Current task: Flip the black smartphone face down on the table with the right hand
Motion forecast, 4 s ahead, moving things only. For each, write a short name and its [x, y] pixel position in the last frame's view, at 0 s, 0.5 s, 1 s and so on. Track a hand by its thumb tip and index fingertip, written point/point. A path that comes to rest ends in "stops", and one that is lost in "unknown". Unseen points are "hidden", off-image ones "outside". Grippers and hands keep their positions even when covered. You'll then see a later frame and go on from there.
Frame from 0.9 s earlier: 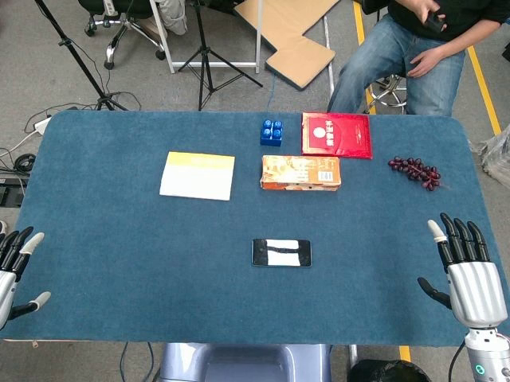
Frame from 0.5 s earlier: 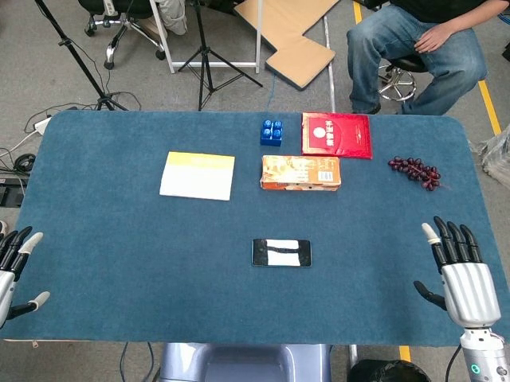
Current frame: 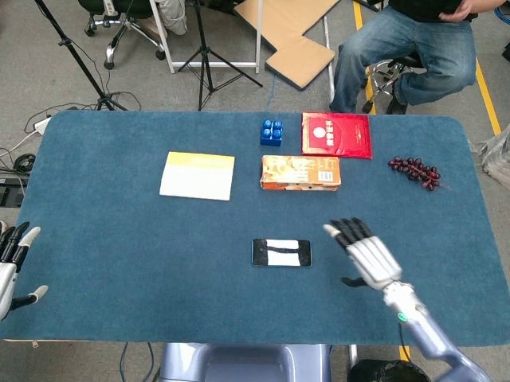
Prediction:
black smartphone with light blue back: [281, 252] [281, 252] [281, 252] [281, 252] [281, 252] [281, 253] [278, 258] [275, 254] [275, 240]
right robot hand: [343, 279]/[324, 226] [288, 280]/[263, 242] [284, 275]/[260, 241] [288, 268]/[265, 234] [287, 268]/[265, 235] [288, 268]/[266, 238] [285, 273]/[267, 246] [281, 264]/[269, 243] [287, 226]/[277, 214]
human hand on the right: [457, 10]/[440, 16] [447, 1]/[440, 2] [457, 2]/[449, 2] [460, 2]/[453, 3] [457, 39]/[454, 47] [456, 59]/[455, 70] outside outside outside

